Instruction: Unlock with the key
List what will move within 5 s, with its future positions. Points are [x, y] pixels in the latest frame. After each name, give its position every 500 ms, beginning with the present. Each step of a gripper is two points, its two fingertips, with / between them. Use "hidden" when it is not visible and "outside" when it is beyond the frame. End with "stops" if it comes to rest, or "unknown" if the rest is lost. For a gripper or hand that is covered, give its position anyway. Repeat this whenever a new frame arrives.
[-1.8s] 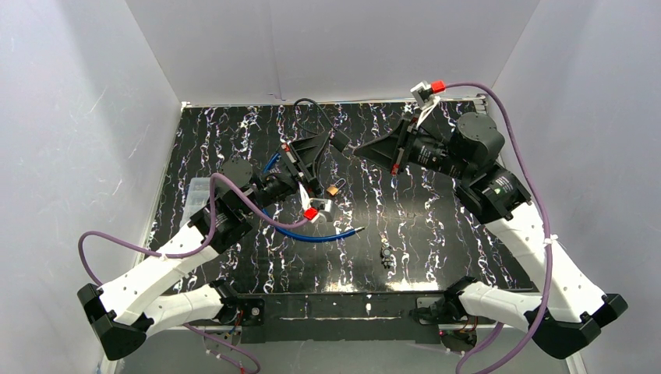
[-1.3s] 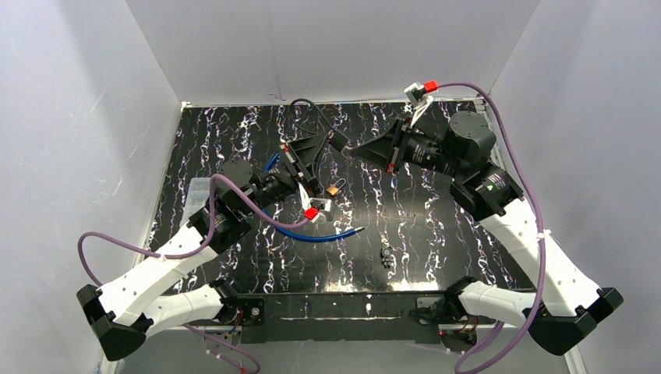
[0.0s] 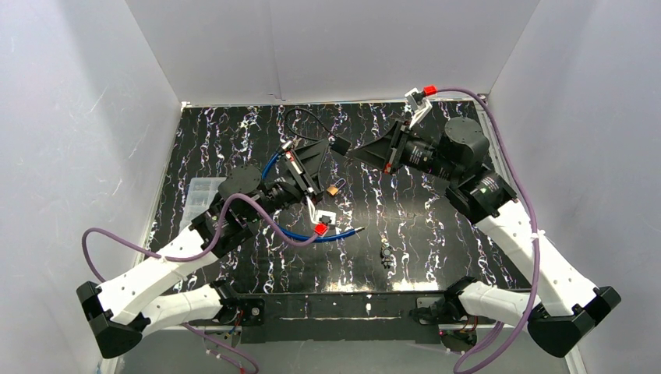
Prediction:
black cable padlock: [327, 137] [324, 145] [327, 152] [334, 160] [336, 163] [334, 162] [333, 162] [333, 162] [334, 163] [336, 164] [330, 179]
small key: [350, 153] [346, 159] [347, 166] [352, 174] [353, 176] [352, 175] [350, 175] [349, 175] [349, 176] [352, 177] [350, 192]
robot's left gripper: [330, 143]/[330, 144] [328, 146]/[328, 147] [330, 160]/[330, 161] [340, 169]/[340, 170] [338, 166]/[338, 166] [336, 164]/[336, 164] [332, 162]/[332, 163] [334, 164]/[334, 165] [334, 164]/[334, 164] [325, 145]/[322, 176] [322, 146]/[317, 191]
robot's right gripper: [350, 151]/[350, 151] [346, 155]/[346, 155] [340, 175]/[342, 166] [349, 177]/[355, 162] [350, 175]/[358, 162] [347, 173]/[352, 165] [344, 168]/[344, 168] [343, 171]/[348, 165] [343, 170]/[344, 169] [347, 172]/[348, 171] [350, 188]/[352, 186]

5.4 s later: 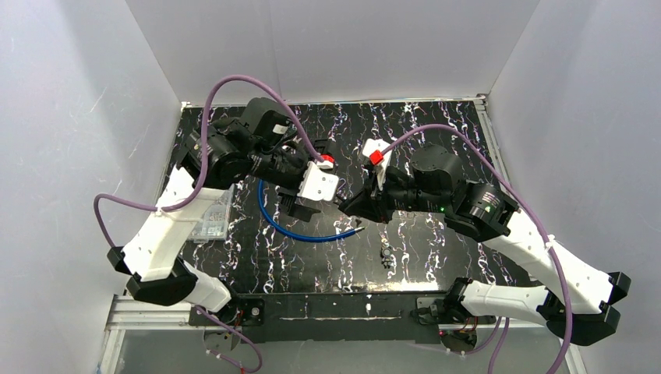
black cable padlock: [324, 193] [327, 194] [331, 197] [338, 194] [343, 175] [343, 175] [341, 178] [339, 180] stops
small key: [347, 206] [349, 204] [352, 206] [360, 202] [373, 182] [374, 182] [371, 185] [368, 187] [368, 188] [365, 188] [362, 189]
robot's left gripper: [336, 170]/[322, 211] [336, 189]/[325, 219] [337, 196]/[335, 201] [338, 195]/[337, 201] [343, 168]/[344, 174] [346, 173]/[346, 179] [340, 176]/[340, 182] [339, 178]/[339, 183] [339, 178]/[339, 184] [337, 177]/[337, 183] [334, 176]/[334, 182]
robot's right gripper: [347, 206]/[348, 203] [346, 202]/[347, 199] [345, 205]/[346, 202] [347, 207]/[351, 196] [384, 195]/[390, 182] [377, 181]/[381, 173] [374, 188]/[379, 176] [372, 184]/[372, 183] [369, 187]/[371, 182] [364, 186]/[364, 186] [356, 188]/[356, 188]

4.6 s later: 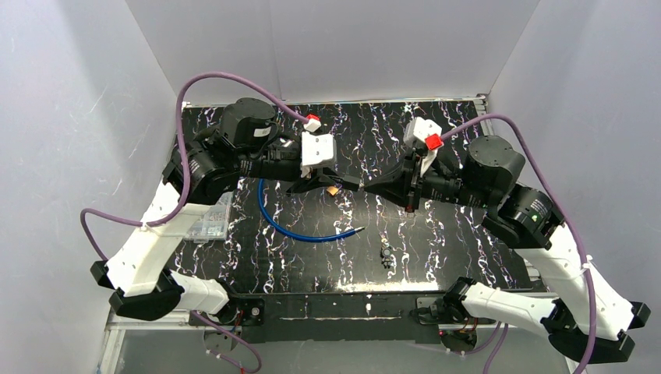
black cable padlock: [336, 181] [334, 182] [333, 183] [334, 183] [341, 181] [347, 181] [345, 187] [343, 194] stops
small key: [365, 188] [362, 189] [359, 190] [359, 189] [366, 187] [371, 188] [369, 193] stops
robot's left gripper: [337, 177]/[337, 183] [334, 175]/[334, 181] [337, 181]/[337, 187] [336, 177]/[335, 183] [345, 172]/[344, 178] [349, 170]/[349, 176] [350, 176]/[349, 182] [350, 168]/[348, 191] [352, 171]/[346, 213] [357, 197]/[355, 207] [358, 195]/[357, 202]
robot's right gripper: [364, 186]/[364, 186] [356, 188]/[356, 188] [358, 185]/[358, 185] [357, 185]/[357, 185] [362, 188]/[363, 183] [371, 190]/[376, 172] [359, 188]/[362, 179] [358, 191]/[359, 186] [359, 194]/[359, 189] [357, 193]/[358, 188] [370, 198]/[374, 185]

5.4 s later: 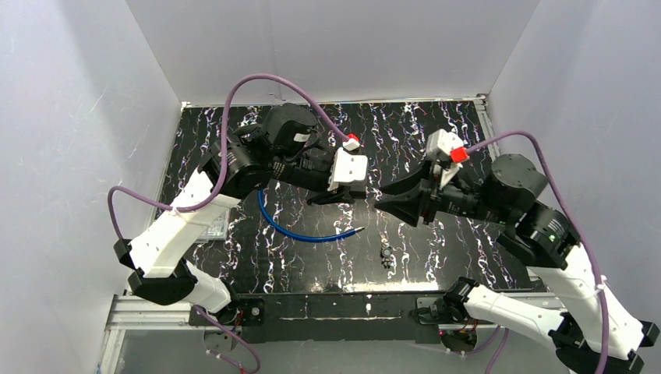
black cable padlock: [346, 192] [346, 192] [345, 192] [343, 191] [340, 189] [343, 181] [346, 173] [348, 167] [348, 177] [348, 193] [349, 195]
small key: [371, 195] [371, 195] [370, 195] [368, 193] [365, 191] [366, 184] [368, 177] [370, 173] [373, 183] [374, 197] [376, 200]
robot's left gripper: [357, 194]/[356, 201] [357, 194]/[356, 201] [357, 193]/[356, 201] [354, 194]/[353, 201] [349, 190]/[348, 197] [348, 182]/[346, 189] [352, 166]/[350, 172] [357, 159]/[356, 165] [356, 160]/[356, 167] [355, 190]/[354, 198] [358, 189]/[356, 196]
robot's right gripper: [374, 202]/[378, 188] [366, 198]/[370, 188] [371, 194]/[372, 191] [369, 192]/[369, 192] [362, 190]/[362, 190] [361, 189]/[361, 189] [365, 177]/[365, 177] [367, 170]/[368, 169] [389, 179]/[394, 172] [386, 191]/[389, 181] [373, 204]/[376, 192]

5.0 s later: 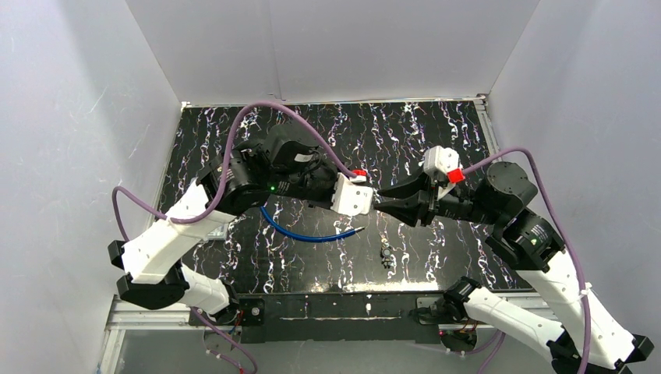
black cable padlock: [349, 195] [351, 196] [349, 193] [347, 188] [347, 185] [353, 182] [353, 182] [354, 182] [354, 183] [355, 186] [353, 191]
robot's left gripper: [358, 189]/[356, 196] [357, 192]/[356, 200] [356, 188]/[354, 196] [353, 186]/[351, 193] [356, 180]/[354, 187] [365, 175]/[363, 182] [362, 175]/[360, 181] [365, 175]/[363, 182] [366, 176]/[364, 183] [366, 180]/[364, 187] [361, 184]/[360, 191]
robot's right gripper: [373, 204]/[376, 192] [368, 198]/[369, 196] [367, 192]/[367, 192] [361, 194]/[361, 194] [364, 190]/[364, 190] [380, 187]/[383, 181] [377, 190]/[378, 186] [385, 192]/[388, 185] [383, 190]/[383, 188] [375, 189]/[375, 189] [393, 201]/[396, 194]

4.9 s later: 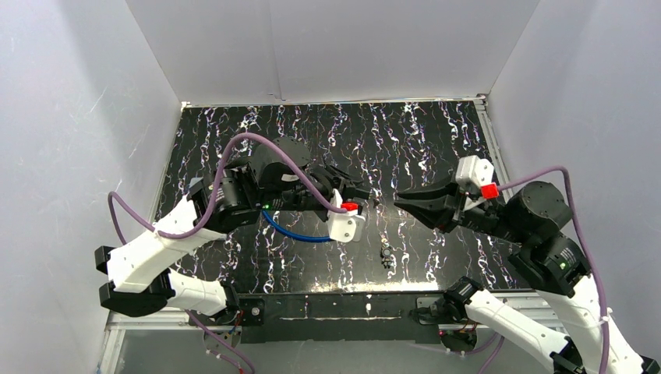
black cable padlock: [352, 190] [355, 196] [355, 194] [355, 194] [353, 192] [351, 187] [349, 180] [350, 175] [357, 177] [360, 181] [357, 185]
small key: [376, 199] [379, 204] [379, 201] [379, 200] [378, 198] [375, 194] [373, 189] [373, 186] [381, 187] [385, 191] [382, 196]
robot's left gripper: [361, 183]/[360, 190] [364, 191]/[362, 198] [367, 188]/[365, 196] [367, 189]/[365, 196] [365, 186]/[364, 194] [360, 182]/[358, 190] [357, 172]/[355, 179] [361, 166]/[360, 171] [370, 165]/[368, 170] [369, 175]/[368, 181] [374, 176]/[372, 183]
robot's right gripper: [393, 199]/[395, 193] [386, 201]/[387, 197] [384, 202]/[385, 196] [382, 196]/[382, 196] [379, 193]/[379, 193] [373, 190]/[373, 190] [367, 186]/[367, 186] [372, 179]/[372, 179] [377, 177]/[379, 174] [394, 182]/[400, 172] [393, 197]/[396, 185]

